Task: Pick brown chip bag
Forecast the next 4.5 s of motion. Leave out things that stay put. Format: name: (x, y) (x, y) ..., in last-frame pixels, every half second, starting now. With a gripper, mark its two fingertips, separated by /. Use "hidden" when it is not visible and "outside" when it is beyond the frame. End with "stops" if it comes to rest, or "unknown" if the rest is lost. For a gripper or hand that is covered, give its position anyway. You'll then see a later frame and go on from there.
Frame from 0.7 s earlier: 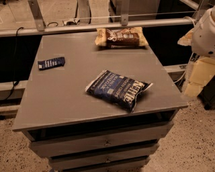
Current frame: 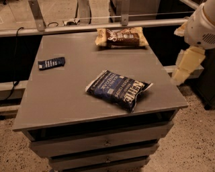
brown chip bag: (121, 38) (121, 38) (121, 38) (121, 38) (121, 38) (121, 38) (120, 38) (119, 38) (118, 35) (115, 29)
robot gripper: (175, 83)/(175, 33) (158, 71)/(162, 33) (142, 59)/(148, 33) (129, 50)/(137, 33) (123, 49)/(131, 32) (117, 47)/(124, 32) (115, 46)/(122, 33) (116, 43)/(121, 34) (117, 36)/(119, 32) (116, 27)/(119, 24)

